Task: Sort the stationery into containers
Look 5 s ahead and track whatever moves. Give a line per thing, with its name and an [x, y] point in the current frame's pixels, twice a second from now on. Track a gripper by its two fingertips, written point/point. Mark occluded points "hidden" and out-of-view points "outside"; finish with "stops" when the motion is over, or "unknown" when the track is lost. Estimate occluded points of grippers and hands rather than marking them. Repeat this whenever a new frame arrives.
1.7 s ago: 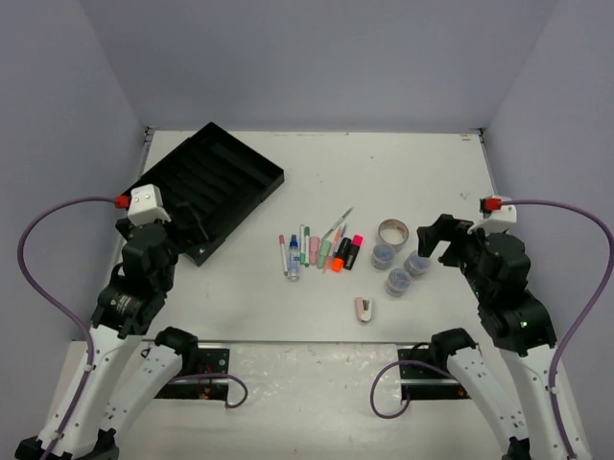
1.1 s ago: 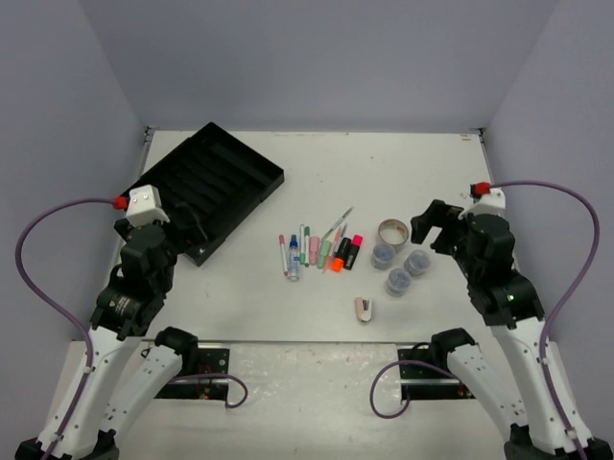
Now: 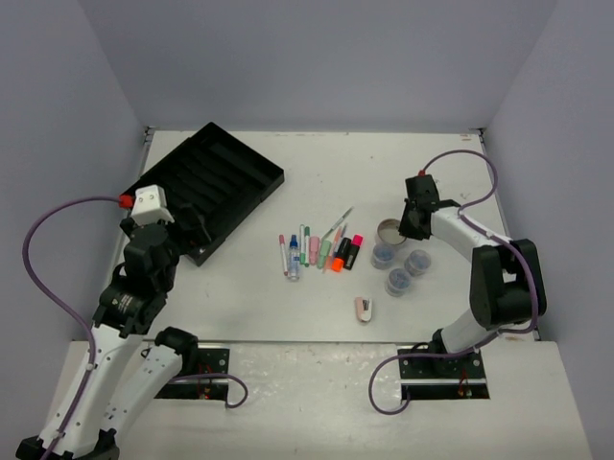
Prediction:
tape roll: [390, 234] [360, 228] [331, 223] [316, 221] [293, 205] [240, 197] [172, 207] [170, 213] [169, 217] [167, 216] [166, 213]
robot's left gripper: [163, 226]/[200, 217] [193, 217]/[227, 212] [278, 213]/[309, 217] [292, 217]/[306, 219] [296, 210]/[296, 210] [174, 191]/[174, 191] [159, 219]/[159, 219] [156, 226]/[156, 226] [156, 230]/[156, 230] [155, 230]/[155, 230] [152, 225]/[152, 225]
robot's right gripper: [406, 234]/[409, 235] [406, 214]/[406, 214] [339, 212]/[340, 212] [336, 216]/[336, 216] [320, 218]/[350, 212] [346, 233]/[383, 229] [339, 241]/[373, 235] [335, 243]/[369, 236] stops

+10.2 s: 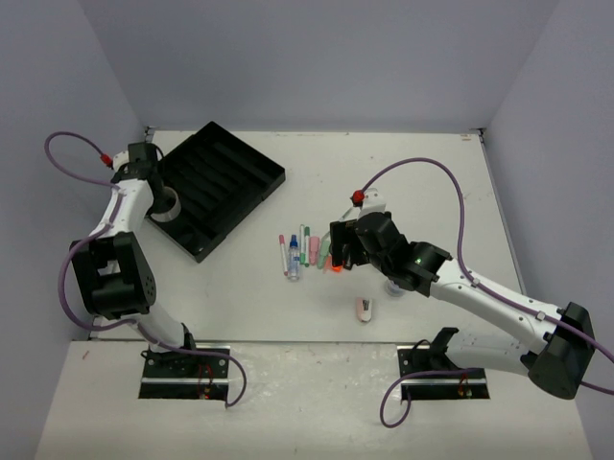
tape roll: [165, 204] [168, 210] [169, 211] [171, 211] [174, 216] stops
robot's left gripper: [149, 213]/[149, 213] [153, 219]/[153, 219] [154, 218]/[154, 218] [157, 220]/[157, 220] [152, 224]/[164, 216] [135, 207]/[162, 186] [149, 211]/[182, 196] [163, 228]/[197, 216] [170, 225]/[204, 216] stops
robot's right gripper: [331, 248]/[364, 240] [331, 248]/[364, 240] [331, 248]/[364, 240] [331, 248]/[364, 240] [330, 249]/[363, 241] [329, 250]/[362, 242] [328, 249]/[360, 243] [289, 256]/[314, 250] [291, 260]/[307, 256] [292, 264]/[304, 261] [294, 264]/[304, 262]

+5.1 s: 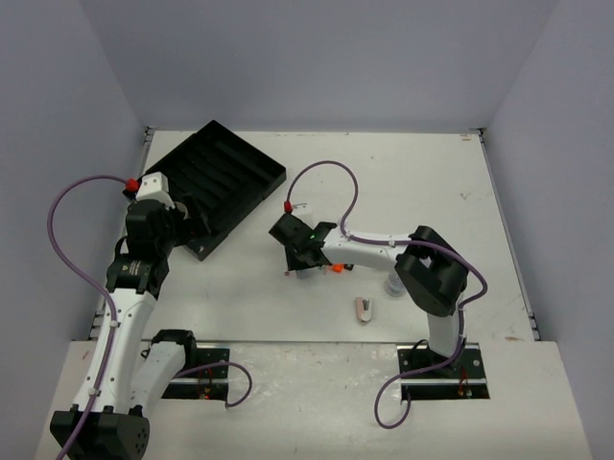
clear bottle with blue cap: [298, 256] [273, 217] [244, 204] [238, 194] [242, 190] [242, 195] [242, 199] [245, 200] stops
clear jar of paper clips: hidden [383, 256] hidden hidden hidden hidden hidden [383, 256] [383, 256] [382, 254] [362, 230]
robot's right gripper: [295, 263]/[305, 261] [275, 230]/[285, 230] [239, 206]/[247, 208] [234, 200]/[242, 204] [235, 190]/[242, 196] [235, 192]/[245, 201] [240, 194]/[255, 205] [318, 203]/[347, 210] [371, 244]/[403, 247] [374, 254]/[395, 254] [368, 235]/[389, 235]

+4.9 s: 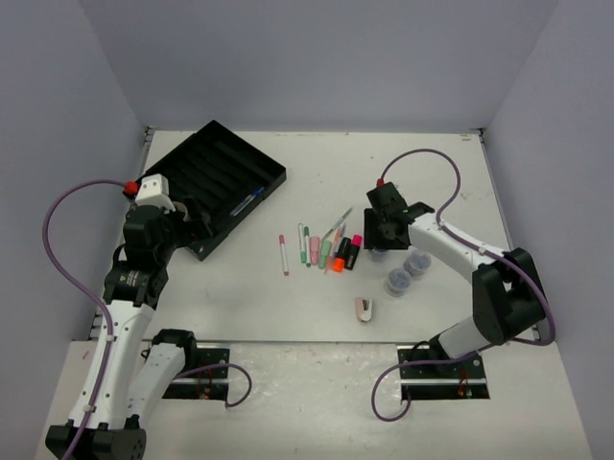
clear jar of paper clips: [379, 248] [315, 179] [299, 172] [284, 164] [272, 158] [273, 158] [273, 162] [269, 170] stops
robot's left gripper: [172, 223]/[206, 216] [172, 223]/[206, 215] [170, 223]/[205, 215] [170, 222]/[205, 214] [169, 221]/[204, 214] [169, 221]/[204, 214] [169, 221]/[204, 214] [169, 222]/[203, 214] [188, 220]/[220, 213] [210, 214]/[241, 211] [210, 215]/[241, 212]
robot's right gripper: [371, 246]/[391, 246] [316, 183]/[336, 181] [272, 162]/[289, 159] [270, 157]/[286, 157] [267, 157]/[282, 158] [270, 156]/[284, 158] [268, 159]/[286, 162] [270, 163]/[294, 165] [370, 176]/[403, 182] [380, 260]/[409, 266] [383, 270]/[406, 276]

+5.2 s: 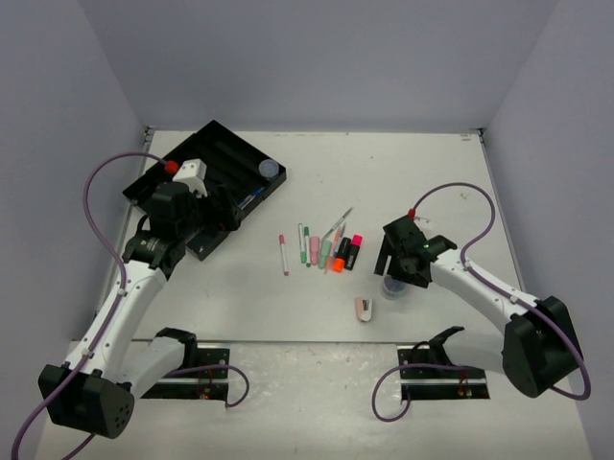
clear jar of paper clips: [394, 285] [382, 264] [369, 243] [349, 247] [328, 251] [325, 251] [322, 250] [319, 250] [319, 249] stops
robot's left gripper: [211, 215]/[242, 212] [213, 216]/[244, 214] [264, 228]/[293, 236] [299, 236]/[317, 267] [314, 237]/[328, 273] [324, 241]/[332, 263] [323, 236]/[335, 265] [324, 237]/[334, 262] [324, 241]/[332, 258] [323, 238]/[330, 255] [311, 239]/[320, 256]
robot's right gripper: [382, 273]/[411, 281] [388, 285]/[409, 290] [365, 248]/[387, 249] [342, 242]/[361, 237] [330, 254]/[347, 244] [325, 255]/[342, 244] [322, 253]/[341, 241] [320, 255]/[339, 243] [320, 252]/[339, 240] [319, 245]/[341, 232] [341, 226]/[363, 222]

